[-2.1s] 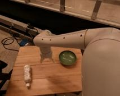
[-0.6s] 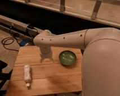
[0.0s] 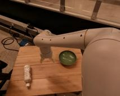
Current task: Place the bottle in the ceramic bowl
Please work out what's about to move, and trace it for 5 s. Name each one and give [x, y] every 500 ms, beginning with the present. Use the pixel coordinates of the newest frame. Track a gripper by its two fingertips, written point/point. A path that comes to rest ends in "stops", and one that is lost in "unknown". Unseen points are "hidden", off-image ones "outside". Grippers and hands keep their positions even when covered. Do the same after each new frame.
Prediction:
white plastic bottle: [28, 76] [28, 76] [28, 76] [28, 76] [28, 76] [28, 76] [27, 76] [26, 76] [24, 77] [24, 73] [30, 62]
robot's right gripper: [42, 63]/[54, 62] [41, 63]/[52, 62] [25, 70]/[38, 65] [16, 76]/[28, 69] [18, 77]/[30, 70] [21, 80]/[32, 73] [20, 82]/[31, 76] [20, 82]/[29, 77] [24, 80]/[26, 79] [24, 75]/[25, 75] [29, 64]/[30, 63]

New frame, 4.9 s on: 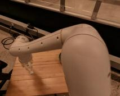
white plastic bottle: [27, 64] [41, 55] [48, 54] [54, 53] [57, 51] [60, 48] [63, 49] [65, 51] [65, 51] [66, 51] [69, 54]
robot's right gripper: [28, 66]/[28, 65] [41, 56]/[41, 55] [53, 52]/[54, 52] [53, 52]/[54, 52] [50, 48]/[51, 47] [56, 47]/[57, 47] [65, 50]/[66, 50] [65, 51]/[66, 51] [65, 51]/[66, 51] [66, 51]/[67, 51] [69, 55]/[70, 55]

